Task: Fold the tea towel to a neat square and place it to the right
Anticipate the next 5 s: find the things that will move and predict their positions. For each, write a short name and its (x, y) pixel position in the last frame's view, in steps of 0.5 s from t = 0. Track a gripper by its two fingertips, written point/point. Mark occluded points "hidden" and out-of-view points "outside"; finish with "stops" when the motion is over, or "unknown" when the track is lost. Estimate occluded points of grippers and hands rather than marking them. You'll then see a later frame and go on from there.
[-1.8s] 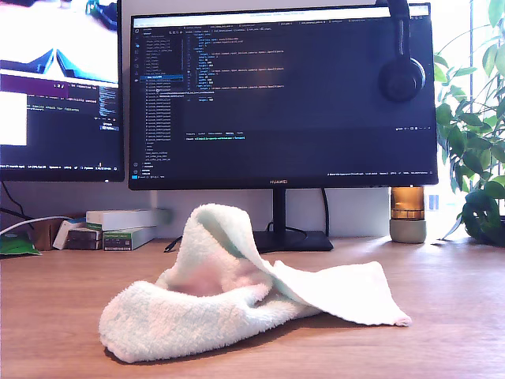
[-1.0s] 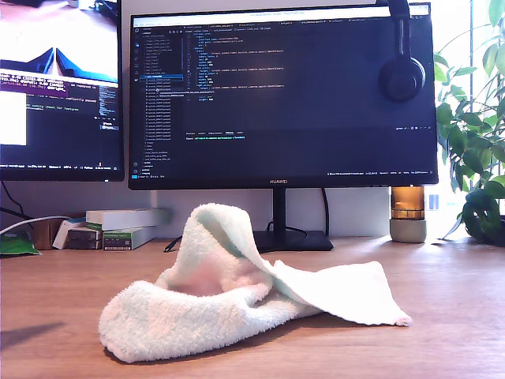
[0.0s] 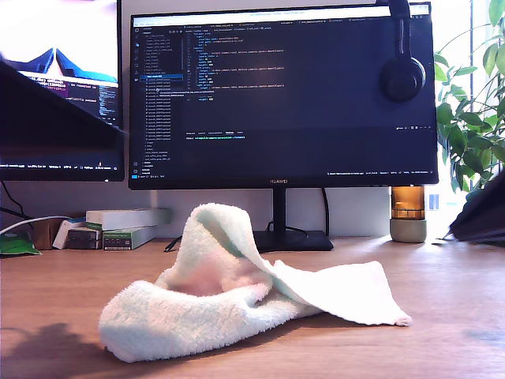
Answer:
pastel striped tea towel: (237, 292) (237, 292) (237, 292) (238, 292) (239, 291) (241, 291) (236, 280) (232, 270) (229, 264) (232, 268) (241, 291)
left gripper: (122, 140)/(119, 134) (136, 160)/(136, 154) (150, 180)/(153, 174) (152, 186)/(155, 180) (150, 189)/(153, 182) (148, 191)/(151, 185) (157, 171)/(159, 165) (165, 150)/(167, 145) (195, 156)/(197, 151) (227, 177)/(229, 172) (231, 198)/(234, 193)
right gripper: (456, 238)/(450, 229) (415, 280)/(409, 265) (374, 322)/(368, 301) (362, 325)/(357, 307) (359, 318)/(354, 306) (355, 310)/(350, 305) (296, 245)/(291, 239) (237, 179)/(233, 173) (207, 150)/(203, 145) (204, 144)/(197, 136) (206, 144)/(199, 138)

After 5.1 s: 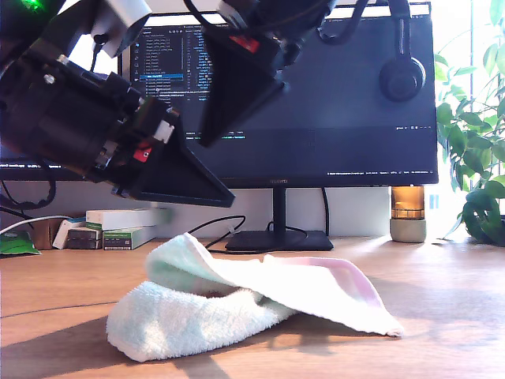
pastel striped tea towel: (243, 298) (243, 298) (243, 298) (243, 298) (243, 298) (243, 297) (216, 291) (200, 273) (199, 272) (194, 256) (177, 206)
left gripper: (230, 203)/(233, 197) (265, 235)/(262, 217) (266, 285)/(273, 249) (298, 321)/(298, 281) (336, 334)/(331, 292) (342, 322)/(339, 307) (301, 300)/(299, 293) (234, 228)/(237, 223) (180, 207)/(186, 200) (171, 158)/(176, 152) (175, 62)/(182, 56)
right gripper: (206, 146)/(200, 140) (300, 168)/(294, 163) (340, 177)/(336, 173) (352, 179)/(347, 175) (364, 180)/(359, 177) (367, 181)/(362, 178) (368, 180)/(363, 176) (336, 163)/(332, 159) (317, 165)/(310, 160) (300, 175)/(291, 168) (297, 175)/(287, 168)

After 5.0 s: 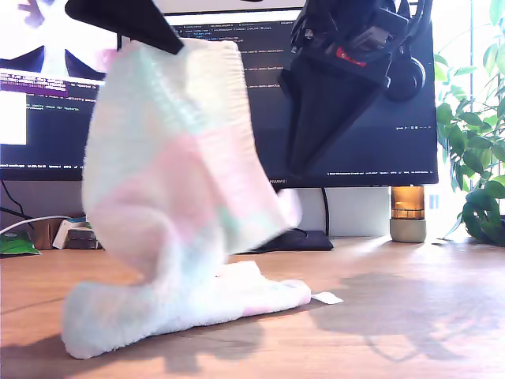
pastel striped tea towel: (175, 201) (165, 189) (158, 177) (147, 177) (134, 181) (126, 184) (164, 163) (198, 143) (190, 124) (211, 138) (207, 145)
left gripper: (175, 52)/(182, 46) outside outside outside outside outside outside outside outside (174, 45)/(178, 39) (163, 48)/(170, 43)
right gripper: (298, 175)/(288, 167) (277, 163)/(268, 156) (254, 148)/(247, 142) (239, 139)/(233, 134) (227, 133)/(221, 128) (219, 122)/(214, 117) (250, 58)/(245, 55) (278, 2)/(273, 0) outside (266, 27)/(263, 23) (274, 51)/(270, 47)

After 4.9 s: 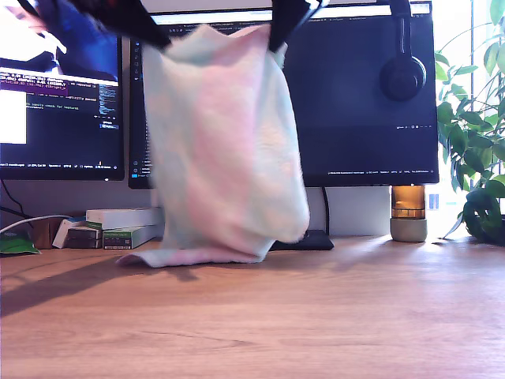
pastel striped tea towel: (223, 148) (172, 136) (193, 118) (238, 111) (224, 126) (209, 138) (195, 149) (255, 192) (287, 215) (272, 215) (266, 213)
left gripper: (163, 48)/(170, 43) outside outside outside outside (149, 28)/(153, 24) (115, 30)/(120, 25) (78, 46)/(84, 39) (117, 34)/(124, 25) (202, 71)/(203, 67) (277, 124)/(264, 132)
right gripper: (274, 51)/(270, 47) (275, 50)/(271, 46) outside outside outside outside (289, 48)/(285, 43) (358, 53)/(353, 48) (352, 51)/(345, 45) (308, 58)/(300, 53) (293, 51)/(285, 46)

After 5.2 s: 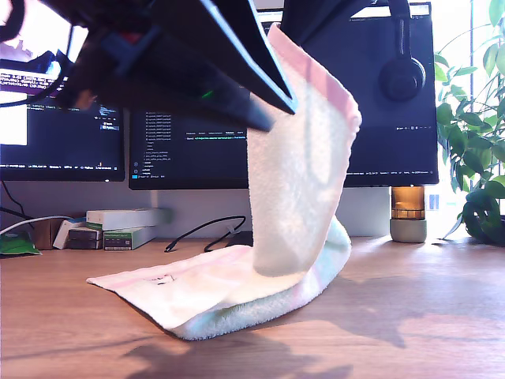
pastel striped tea towel: (267, 213) (268, 215) (269, 216) (270, 216) (271, 215) (276, 216) (285, 219) (292, 221) (284, 167) (252, 166) (217, 192)
left gripper: (294, 111)/(268, 129) (326, 144)/(246, 158) (339, 170)/(232, 179) (355, 169)/(256, 177) (382, 155)/(301, 163) (388, 130)/(328, 135) (362, 88)/(330, 89) (341, 55)/(331, 52) outside outside (61, 24)/(71, 19)
right gripper: (295, 51)/(287, 47) (302, 60)/(295, 55) (305, 60)/(297, 56) (306, 59)/(299, 54) (308, 60)/(301, 55) (318, 67)/(312, 62) (340, 83)/(335, 78) (358, 96)/(353, 91) (426, 93)/(418, 88) (425, 60)/(417, 55) (368, 85)/(360, 80)

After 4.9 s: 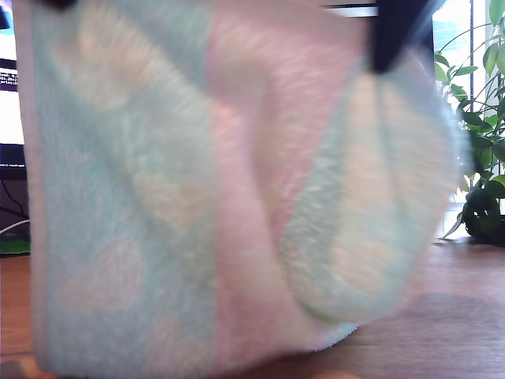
pastel striped tea towel: (223, 182) (197, 233) (210, 270) (208, 276) (210, 280) (215, 282) (221, 285) (215, 288) stops
left gripper: (59, 8)/(69, 3) (71, 91)/(79, 85) (113, 193)/(118, 189) (111, 201)/(116, 197) (104, 214)/(110, 209) (95, 231)/(101, 224) (85, 247)/(92, 238) (104, 241)/(111, 235) (122, 222)/(128, 217) (143, 212)/(149, 207) (152, 212)/(157, 208)
right gripper: (382, 73)/(374, 68) (311, 135)/(304, 130) (271, 168)/(266, 164) (263, 188)/(259, 184) (262, 201)/(258, 197) (266, 209)/(261, 205) (269, 218)/(264, 214) (237, 216)/(232, 212) (248, 219)/(243, 215) (243, 220)/(239, 216) (240, 220)/(235, 216)

